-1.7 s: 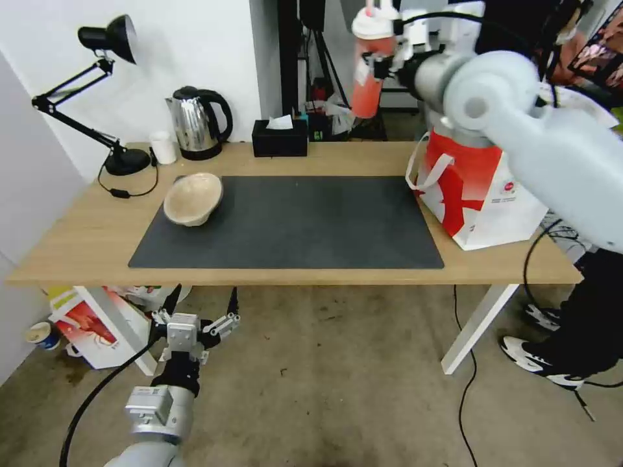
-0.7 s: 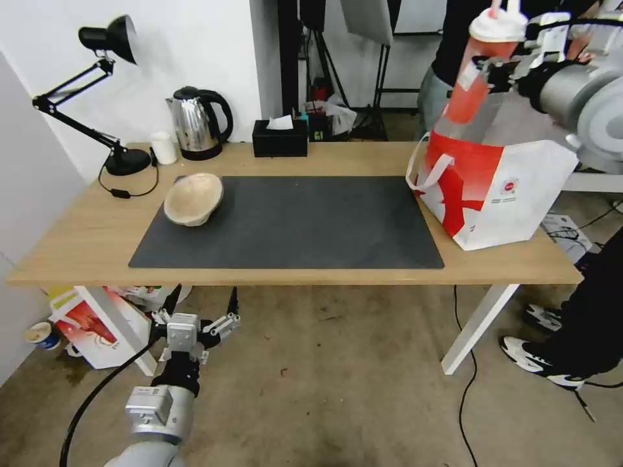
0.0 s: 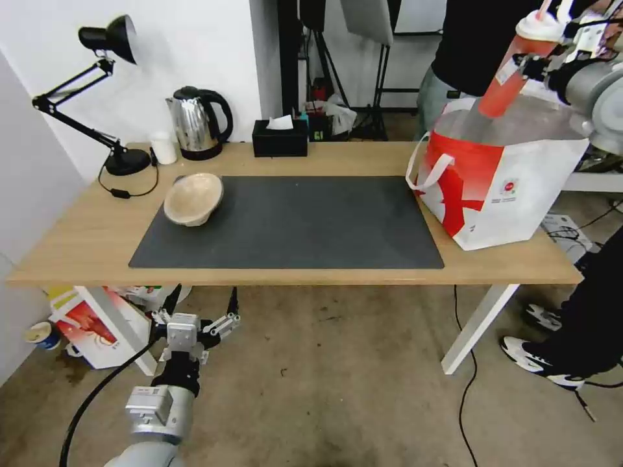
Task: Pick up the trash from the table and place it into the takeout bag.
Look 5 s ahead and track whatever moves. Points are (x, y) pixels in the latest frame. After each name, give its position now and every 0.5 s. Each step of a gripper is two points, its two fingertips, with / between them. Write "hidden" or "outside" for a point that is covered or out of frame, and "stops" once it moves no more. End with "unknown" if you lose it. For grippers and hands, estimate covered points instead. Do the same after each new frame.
red drink cup with white lid: (519, 63) (509, 81) (502, 99) (492, 108) (484, 113) hidden hidden hidden hidden hidden hidden
robot's right gripper: (520, 56)/(517, 55) (508, 79)/(505, 79) (503, 90)/(499, 90) (526, 89)/(493, 91) (542, 89)/(490, 92) (547, 86)/(495, 90) (548, 79)/(495, 82) (553, 2)/outside outside (463, 68)/(415, 64) (474, 150)/(415, 152)

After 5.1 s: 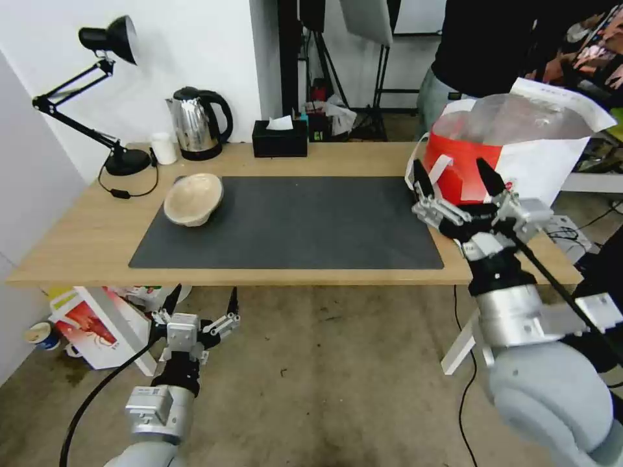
robot's right gripper: (479, 163)/(418, 164) (497, 219)/(434, 212) (493, 234)/(429, 227) (473, 243)/(414, 238) (465, 253)/(407, 250) (462, 261)/(404, 262) (456, 273)/(399, 274) (453, 283)/(397, 284) (448, 286)/(393, 289) stops

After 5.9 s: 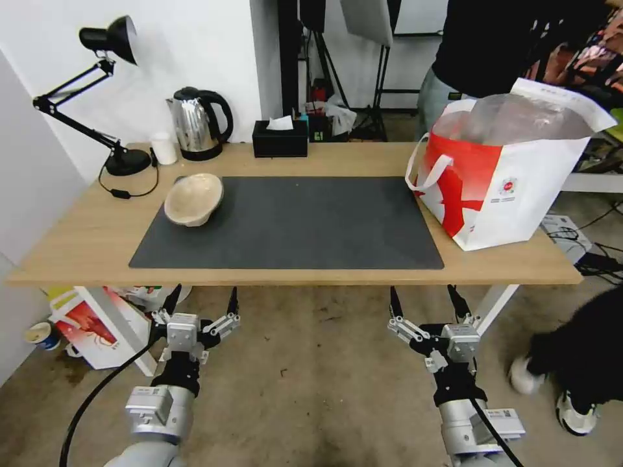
robot's left gripper: (182, 287)/(235, 290) (182, 287)/(235, 290) (182, 287)/(235, 290) (177, 285)/(229, 287) (143, 264)/(193, 257) (125, 241)/(171, 228) (116, 217)/(153, 200) (116, 213)/(147, 193) (124, 214)/(143, 185) (136, 223)/(148, 188) (147, 233)/(157, 195)

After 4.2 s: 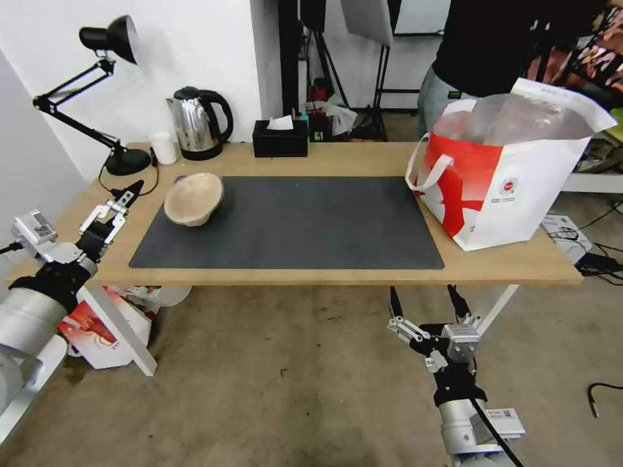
robot's left gripper: (125, 215)/(143, 185) (146, 230)/(156, 193) (141, 233)/(151, 196) (141, 229)/(151, 192) (136, 227)/(147, 191) (137, 225)/(149, 190) (150, 222)/(164, 189) (149, 219)/(163, 186) (153, 223)/(167, 191) (158, 220)/(172, 189) (163, 220)/(176, 189)

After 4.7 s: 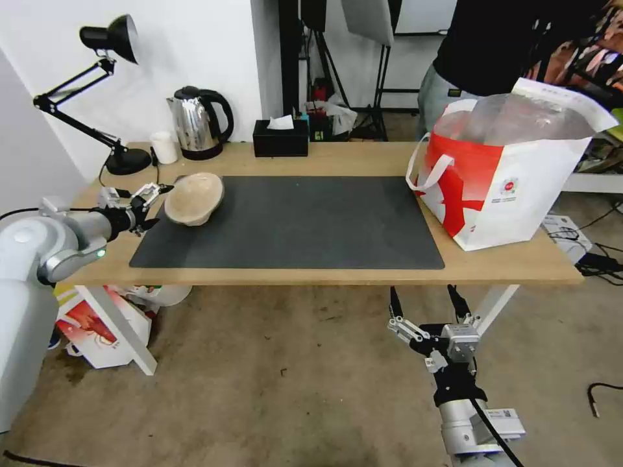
beige disposable bowl: (194, 199) (194, 199) (194, 199) (194, 199) (195, 199) (201, 197) (211, 192) (211, 191) (215, 167) (239, 117) (302, 75)
robot's left gripper: (160, 220)/(174, 188) (164, 221)/(178, 191) (175, 221)/(189, 191) (180, 220)/(194, 191) (181, 223)/(196, 194) (187, 216)/(196, 198) (192, 205)/(194, 202) (192, 202)/(192, 202) (190, 182)/(190, 181) (214, 126)/(214, 126) (271, 93)/(271, 93)

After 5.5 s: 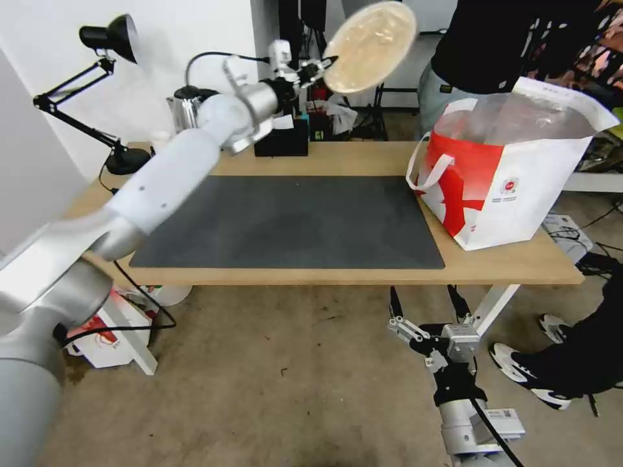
beige disposable bowl: (370, 47) (401, 51) (468, 23) (492, 37) (495, 65) (486, 95) (483, 107) (482, 112) (481, 102) (481, 81) (468, 84)
robot's left gripper: (339, 59)/(339, 59) (369, 59)/(369, 59) (424, 30)/(424, 30) (452, 42)/(453, 42) (451, 76)/(452, 76) (446, 94)/(446, 94) (445, 105)/(445, 105) (444, 111)/(444, 111) (445, 91)/(445, 91) (444, 78)/(444, 78) (433, 85)/(433, 85)

